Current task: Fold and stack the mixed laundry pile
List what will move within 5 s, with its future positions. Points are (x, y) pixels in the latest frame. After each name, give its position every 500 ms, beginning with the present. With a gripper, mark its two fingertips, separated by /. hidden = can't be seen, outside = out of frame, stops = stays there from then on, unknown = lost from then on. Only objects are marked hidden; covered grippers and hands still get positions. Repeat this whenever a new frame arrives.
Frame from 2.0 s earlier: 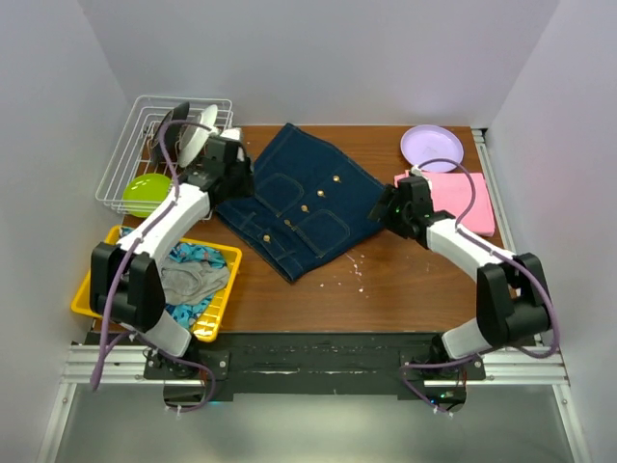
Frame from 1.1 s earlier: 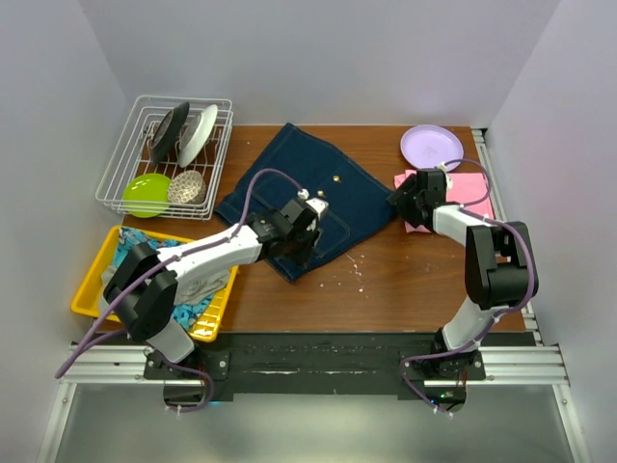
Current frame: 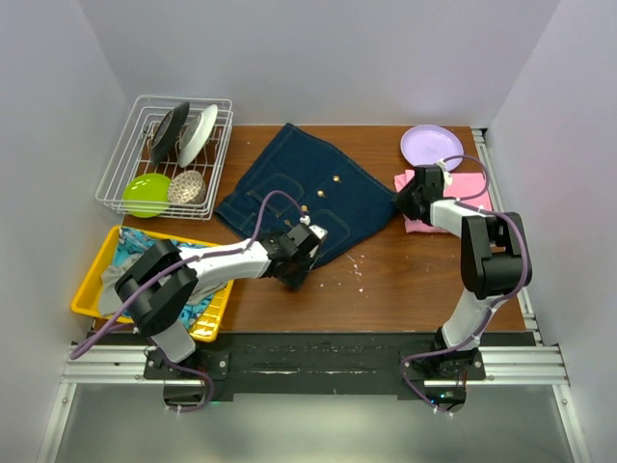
dark blue denim skirt: (302, 201) (302, 201) (317, 203) (344, 209) (340, 213) (330, 211) stops
robot's left gripper: (289, 278)/(299, 284) (294, 280)/(294, 280) (317, 278)/(317, 278) (365, 275)/(365, 275) (318, 259)/(318, 259) (293, 261)/(293, 261) (285, 261)/(285, 261) (268, 254)/(289, 252) (274, 270)/(299, 265) (278, 276)/(300, 267) (276, 272)/(295, 262)
robot's right gripper: (394, 201)/(400, 207) (395, 200)/(395, 200) (407, 175)/(407, 176) (432, 154)/(432, 154) (366, 151)/(366, 151) (325, 148)/(326, 148) (312, 149)/(314, 150) (305, 136)/(318, 142) (343, 147)/(350, 148) (355, 166)/(361, 167) (354, 160)/(367, 162)

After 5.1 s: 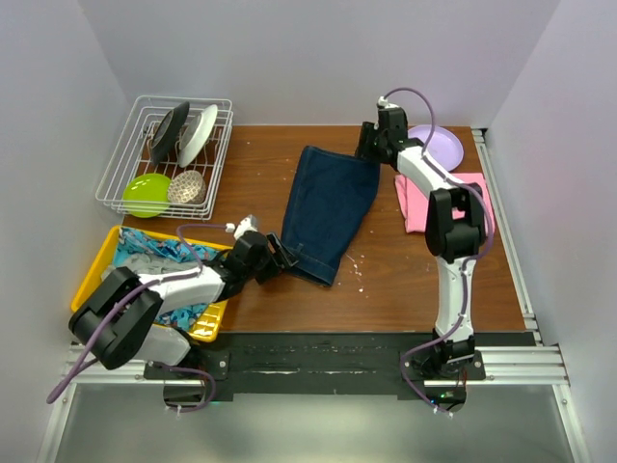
dark blue denim skirt: (327, 210) (326, 198) (326, 188) (326, 188) (326, 188) (326, 188) (326, 188) (326, 188) (330, 184) (333, 183) (324, 188)
robot's left gripper: (278, 269)/(295, 259) (274, 242)/(279, 239) (257, 215)/(269, 210) (256, 239)/(275, 225) (264, 240)/(278, 226) (270, 233)/(278, 225) (272, 230)/(276, 227) (268, 232)/(277, 225) (266, 232)/(280, 221) (280, 227)/(290, 216) (281, 221)/(281, 221)
robot's right gripper: (356, 154)/(370, 156) (351, 150)/(366, 151) (349, 171)/(364, 172) (352, 174)/(367, 174) (328, 172)/(345, 170) (303, 203)/(319, 198) (296, 213)/(312, 206) (298, 216)/(303, 215) (311, 214)/(313, 213) (310, 214)/(312, 214) (305, 215)/(312, 213)

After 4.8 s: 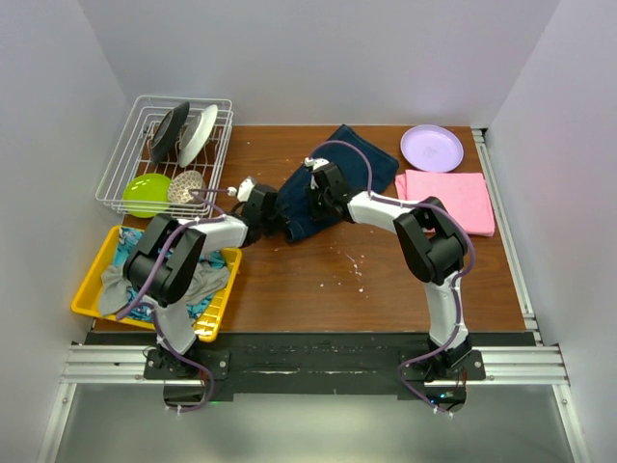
dark blue denim skirt: (334, 183) (297, 197) (291, 199) (302, 195) (312, 190) (311, 190) (295, 191) (284, 193) (294, 194) (301, 193) (306, 192)
robot's left gripper: (285, 222)/(285, 222) (236, 215)/(237, 215) (233, 212)/(234, 211) (267, 189)/(268, 188) (273, 187)/(274, 187) (269, 187)/(270, 186) (236, 187)/(236, 187) (230, 188)/(231, 188) (254, 184)/(255, 184) (295, 175)/(295, 175) (314, 185)/(323, 180)
robot's right gripper: (309, 214)/(313, 214) (314, 192)/(325, 190) (327, 195)/(338, 193) (333, 198)/(343, 197) (345, 183)/(360, 183) (356, 182)/(366, 182) (346, 203)/(350, 204) (339, 191)/(348, 192) stops

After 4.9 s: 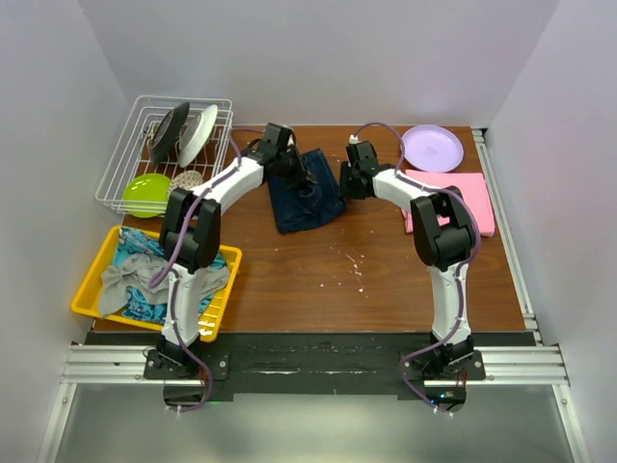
robot's left gripper: (314, 183)/(315, 182) (309, 165)/(326, 155) (289, 174)/(293, 171) (287, 193)/(290, 191) (285, 194)/(288, 191) (285, 194)/(288, 191) (285, 194)/(288, 191) (282, 192)/(286, 190) (280, 192)/(285, 188) (267, 180)/(281, 171) (267, 183)/(280, 176)
robot's right gripper: (339, 195)/(347, 196) (358, 180)/(373, 183) (319, 172)/(335, 172) (342, 196)/(352, 197) (334, 168)/(354, 169) (325, 180)/(349, 179) (330, 177)/(334, 177) (318, 156)/(326, 156) (333, 160)/(354, 163) (330, 157)/(344, 158) (338, 192)/(344, 193)

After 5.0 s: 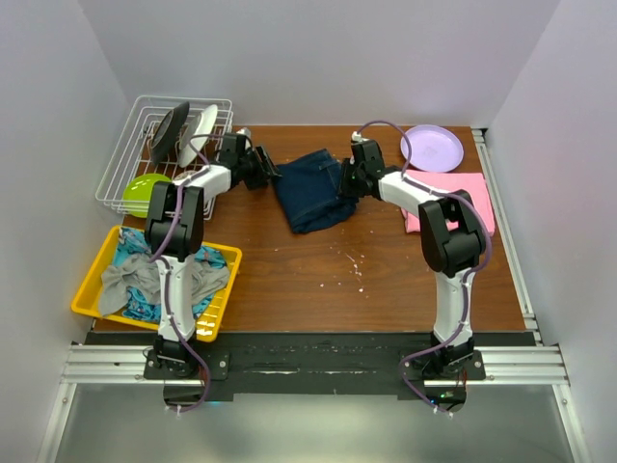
dark blue denim skirt: (314, 191) (314, 202) (313, 215) (312, 228) (312, 230) (314, 222) (318, 203) (318, 201) (318, 201) (318, 201) (329, 201)
robot's left gripper: (267, 183)/(280, 175) (274, 189)/(275, 189) (265, 239)/(274, 233) (272, 187)/(293, 187) (286, 190)/(305, 194) (281, 193)/(300, 198) (276, 193)/(297, 198) (280, 198)/(303, 200) (272, 201)/(291, 202) (272, 203)/(291, 202) (287, 206)/(287, 206)
robot's right gripper: (338, 192)/(344, 193) (338, 189)/(347, 190) (344, 168)/(365, 172) (354, 200)/(380, 212) (342, 225)/(362, 239) (339, 226)/(350, 234) (344, 190)/(348, 192) stops

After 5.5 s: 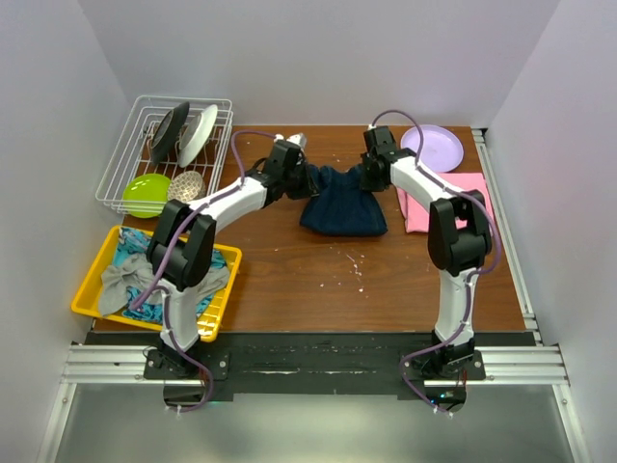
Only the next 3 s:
dark blue denim skirt: (343, 203) (372, 189) (422, 192) (442, 197) (444, 200) stops
robot's left gripper: (318, 193)/(318, 193) (350, 181)/(350, 181) (396, 189)/(396, 189) (423, 194)/(423, 194) (420, 199)/(426, 199) (403, 182)/(413, 180) (356, 180)/(369, 178)
robot's right gripper: (365, 189)/(368, 189) (392, 170)/(395, 170) (444, 169)/(446, 170) (471, 173)/(473, 173) (461, 174)/(484, 183) (466, 147)/(494, 162) (392, 152)/(423, 163)

